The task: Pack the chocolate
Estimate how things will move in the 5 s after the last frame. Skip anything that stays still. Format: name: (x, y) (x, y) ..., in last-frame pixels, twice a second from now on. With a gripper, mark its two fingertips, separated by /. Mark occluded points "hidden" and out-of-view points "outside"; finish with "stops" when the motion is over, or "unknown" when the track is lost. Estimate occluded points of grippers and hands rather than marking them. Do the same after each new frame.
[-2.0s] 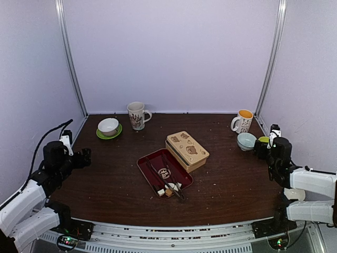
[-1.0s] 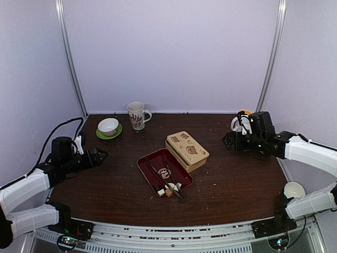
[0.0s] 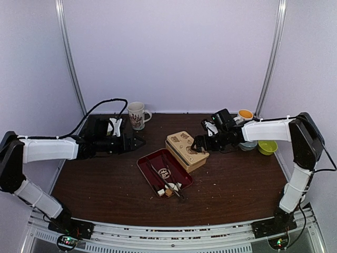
tan tin lid with bear pictures: (187, 147) (187, 148) (186, 148) (186, 150) (184, 151) (185, 151) (185, 151) (184, 151) (182, 151) (182, 146) (182, 142)
robot's left gripper: (135, 146)/(146, 143) (157, 148)/(166, 145) (167, 147)/(176, 143) (168, 149)/(177, 144) (167, 150)/(177, 146) (168, 151)/(177, 146) (169, 152)/(177, 147) (169, 153)/(178, 148) (170, 155)/(177, 152) (170, 152)/(174, 150) (170, 146)/(174, 143)
robot's right gripper: (192, 148)/(208, 147) (188, 150)/(203, 150) (188, 151)/(202, 152) (188, 151)/(202, 153) (188, 151)/(201, 153) (187, 148)/(198, 150) (190, 151)/(200, 153) (191, 154)/(201, 155) (188, 153)/(195, 155) (187, 149)/(191, 152) (188, 142)/(190, 144)

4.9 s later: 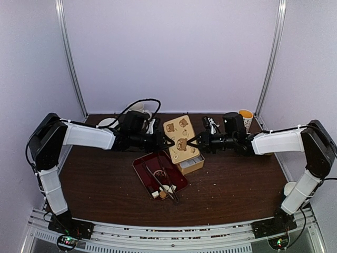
tan tin lid with bear pictures: (181, 139) (190, 158) (210, 193) (212, 197) stops
robot's left gripper: (170, 146)/(174, 144) (162, 145)/(169, 142) (153, 147)/(161, 145) (140, 146)/(150, 145) (119, 150)/(133, 152) (108, 159)/(126, 159) (113, 168)/(129, 168) (131, 182)/(146, 182) (145, 177)/(161, 173) (151, 179)/(163, 175) (154, 179)/(158, 178)
robot's right gripper: (187, 143)/(189, 145) (197, 140)/(199, 141) (215, 147)/(218, 147) (211, 176)/(220, 172) (214, 157)/(234, 152) (207, 151)/(226, 148) (188, 145)/(207, 141) (194, 150)/(209, 146) (209, 155)/(224, 152) (212, 154)/(227, 151) (213, 156)/(228, 152)

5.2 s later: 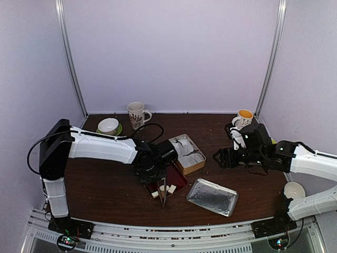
metal tongs: (160, 180) (145, 168) (140, 174) (144, 174) (144, 174) (144, 174) (144, 174) (144, 174) (143, 171) (142, 168) (141, 165)
robot's left gripper: (155, 178)/(155, 178) (142, 163)/(142, 163) (137, 167)/(139, 168) (138, 164)/(146, 168) (129, 161)/(147, 173) (130, 161)/(146, 174) (135, 165)/(146, 181) (138, 169)/(149, 185) (139, 168)/(150, 182) (142, 170)/(149, 179) (140, 164)/(145, 170)

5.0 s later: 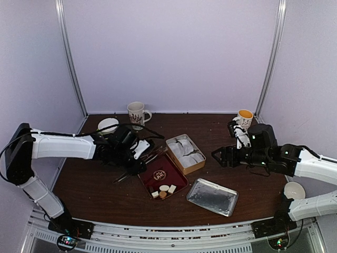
metal tongs: (141, 165) (135, 179) (132, 191) (132, 193) (133, 193) (132, 185) (133, 185) (136, 189) (139, 190) (139, 181) (141, 177)
robot's left gripper: (140, 164)/(145, 170) (129, 176)/(135, 183) (132, 189)/(137, 198) (130, 188)/(135, 199) (132, 190)/(136, 201) (130, 179)/(135, 191) (136, 176)/(142, 188) (136, 185)/(140, 197) (137, 185)/(141, 197) (140, 180)/(147, 192) (141, 170)/(150, 178)
robot's right gripper: (212, 154)/(227, 150) (213, 152)/(227, 149) (222, 151)/(236, 146) (222, 152)/(237, 147) (221, 152)/(236, 148) (221, 151)/(236, 147) (220, 152)/(235, 148) (220, 152)/(235, 148) (215, 154)/(228, 150) (191, 173)/(201, 169) (195, 164)/(206, 161)

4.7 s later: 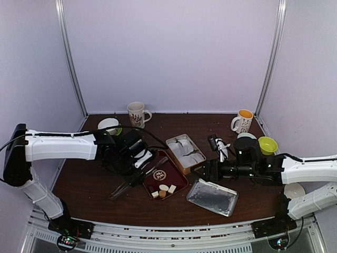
metal tongs: (139, 178) (143, 176) (145, 175) (145, 175) (145, 175) (143, 174) (140, 175) (136, 182) stops
robot's left gripper: (134, 174)/(143, 183) (141, 169)/(152, 177) (140, 169)/(153, 177) (137, 172)/(149, 179) (138, 174)/(147, 181) (137, 173)/(146, 180) (135, 174)/(142, 180) (129, 186)/(134, 194) (133, 183)/(137, 193) (131, 183)/(136, 194) (130, 179)/(135, 189)
robot's right gripper: (191, 169)/(202, 166) (198, 161)/(210, 158) (201, 161)/(215, 158) (201, 162)/(214, 159) (201, 162)/(214, 159) (201, 162)/(215, 159) (204, 161)/(218, 157) (205, 160)/(219, 156) stops

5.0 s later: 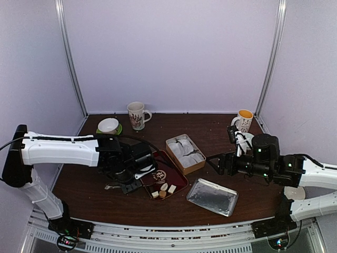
metal tongs: (136, 184) (139, 186) (139, 187) (138, 186) (142, 176) (150, 158) (158, 149) (164, 148) (166, 147) (163, 151) (156, 173)
white oval chocolate: (164, 187) (165, 186) (165, 185) (164, 183) (168, 171) (173, 151) (178, 140) (183, 142) (185, 146) stops
robot's left gripper: (130, 179)/(135, 189) (136, 179)/(141, 189) (134, 183)/(139, 192) (131, 184)/(135, 192) (136, 179)/(139, 184) (146, 159)/(149, 162) (157, 150)/(160, 152) (163, 150)/(167, 152) (163, 147)/(170, 151) (158, 151)/(165, 155) (151, 175)/(157, 182)
robot's right gripper: (207, 159)/(221, 155) (207, 159)/(221, 155) (207, 159)/(221, 156) (207, 159)/(221, 156) (210, 157)/(224, 154) (215, 155)/(231, 152) (223, 149)/(239, 147) (230, 146)/(247, 144) (231, 147)/(248, 144) (232, 147)/(249, 145) (230, 151)/(248, 147)

